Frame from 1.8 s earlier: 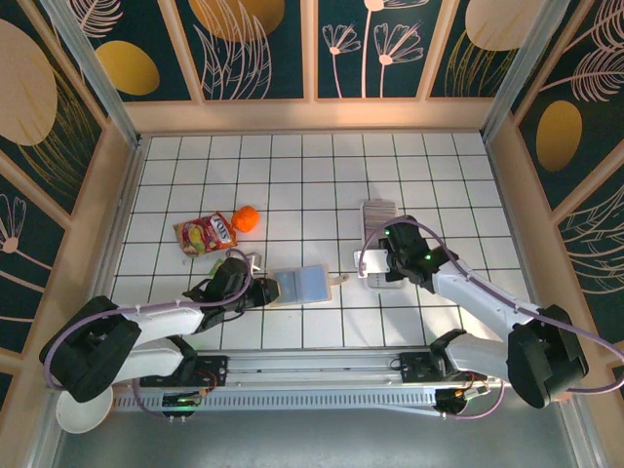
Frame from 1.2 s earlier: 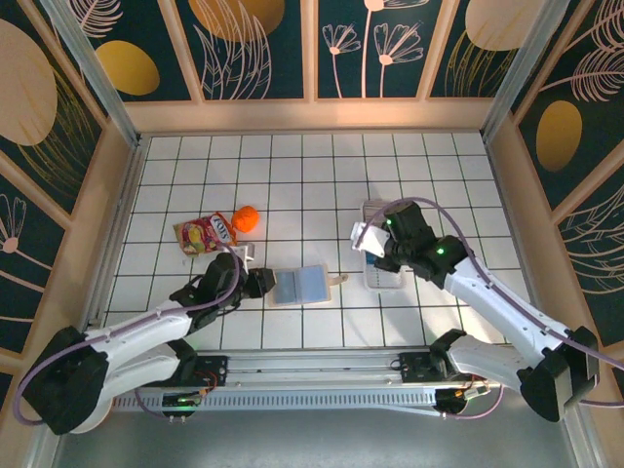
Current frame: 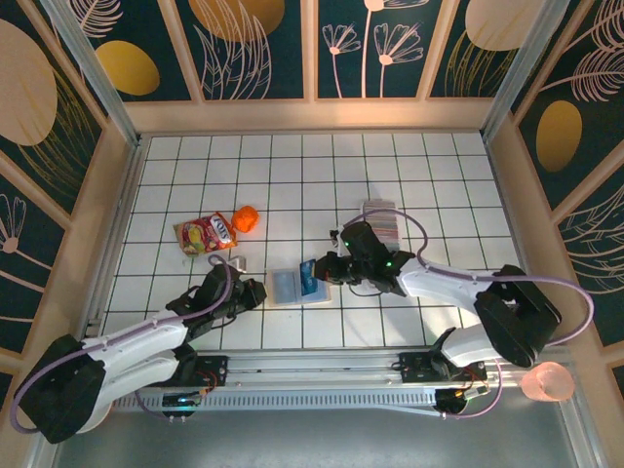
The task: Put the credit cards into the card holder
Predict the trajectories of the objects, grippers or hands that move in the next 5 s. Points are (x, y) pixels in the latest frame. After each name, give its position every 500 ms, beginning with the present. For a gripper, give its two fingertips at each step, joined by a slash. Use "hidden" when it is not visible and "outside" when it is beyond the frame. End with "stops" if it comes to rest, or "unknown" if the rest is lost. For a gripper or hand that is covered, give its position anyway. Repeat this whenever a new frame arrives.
blue credit card: (309, 277) (306, 283) (304, 283) (304, 280) (301, 274) (301, 277) (301, 280) (300, 284) (298, 285) stops
robot's right gripper: (314, 272)/(314, 272) (311, 278)/(311, 278) (309, 278)/(309, 278) (309, 275)/(309, 275) (307, 269)/(307, 269) (309, 276)/(309, 276) (308, 278)/(308, 278) (305, 280)/(305, 280) (304, 281)/(304, 281) stops

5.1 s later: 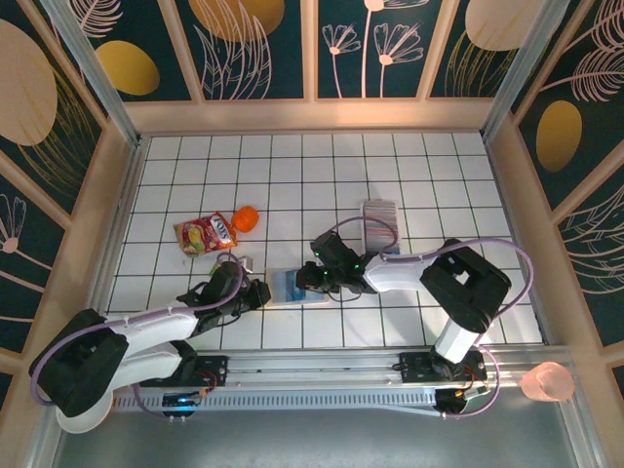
blue credit card: (295, 286) (293, 287) (291, 287) (287, 287) (282, 288) stops
robot's right gripper: (298, 283)/(303, 284) (295, 283)/(303, 284) (298, 283)/(305, 283) (289, 285)/(296, 285) (286, 286)/(293, 285) (296, 276)/(306, 276) (308, 288)/(318, 288) (306, 293)/(319, 293) (292, 291)/(309, 291) (286, 290)/(303, 290) (277, 287)/(293, 288)

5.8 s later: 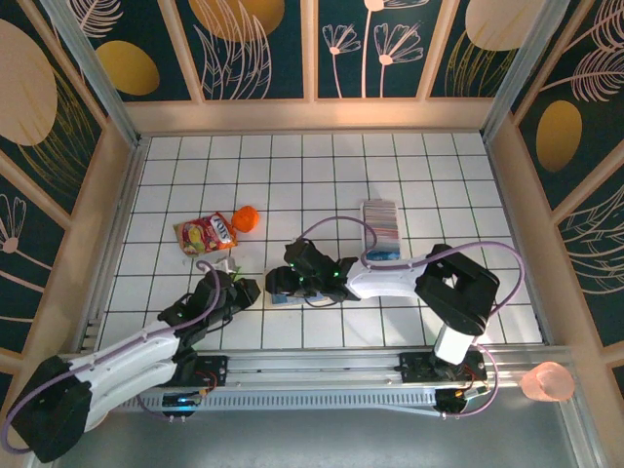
robot's left gripper: (256, 286)/(258, 285) (244, 281)/(249, 278) (251, 286)/(260, 281) (265, 288)/(273, 286) (268, 289)/(276, 287) (268, 287)/(277, 286) (266, 289)/(275, 288) stops
robot's right gripper: (269, 285)/(284, 287) (246, 270)/(261, 271) (295, 202)/(311, 194) (361, 256)/(366, 224) (385, 266)/(380, 233) (383, 262)/(379, 230) (381, 260)/(377, 233) (381, 257)/(379, 239) (382, 255)/(380, 244) (382, 253)/(381, 244) (382, 250)/(381, 242)

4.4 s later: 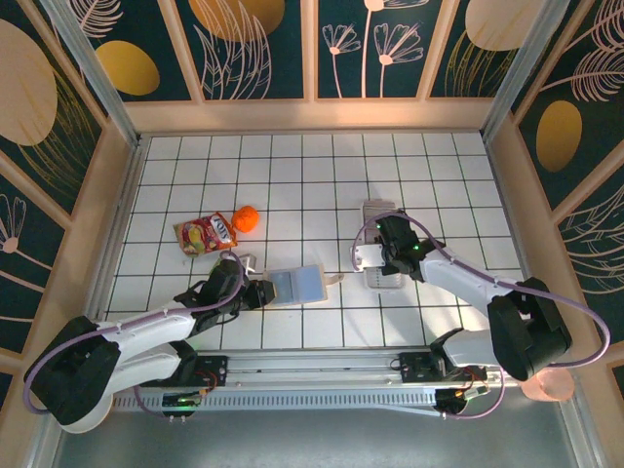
blue credit card: hidden hidden hidden hidden (341, 231) (321, 266) (307, 280) (303, 281) stops
robot's right gripper: (382, 254)/(380, 245) (382, 251)/(381, 241) (383, 252)/(383, 250) (376, 257)/(376, 257) (345, 234)/(345, 234) (322, 264)/(322, 264) (310, 277)/(310, 277) (304, 280)/(304, 280) (300, 280)/(300, 280) stops

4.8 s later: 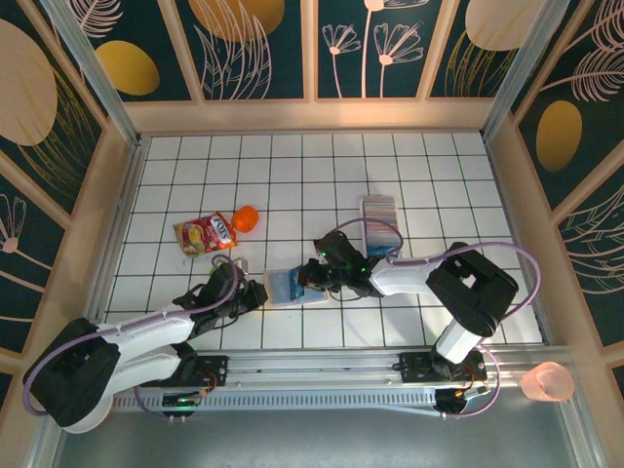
blue credit card: (298, 282) (298, 283) (297, 284) (297, 284) (297, 286) (297, 286) (296, 287) (295, 287) (295, 287) (289, 287) (281, 288)
robot's right gripper: (299, 280)/(299, 280) (297, 281)/(297, 281) (295, 282)/(298, 283) (294, 278)/(303, 279) (291, 283)/(300, 284) (296, 282)/(308, 282) (293, 283)/(304, 282) (295, 286)/(306, 285) (298, 287)/(308, 286) (289, 289)/(298, 288) (283, 289)/(292, 288)

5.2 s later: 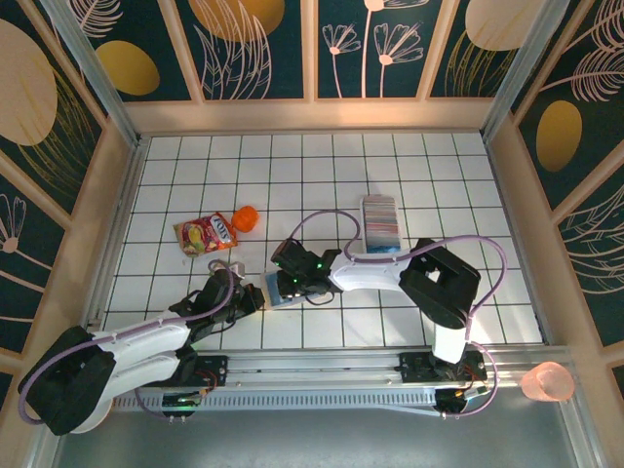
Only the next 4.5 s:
robot's right gripper: (284, 288)/(288, 288) (280, 288)/(289, 287) (298, 286)/(309, 285) (301, 286)/(311, 285) (296, 272)/(305, 272) (296, 279)/(304, 279) (295, 283)/(302, 283) (299, 283)/(299, 283) (308, 278)/(308, 278) (288, 282)/(288, 282)

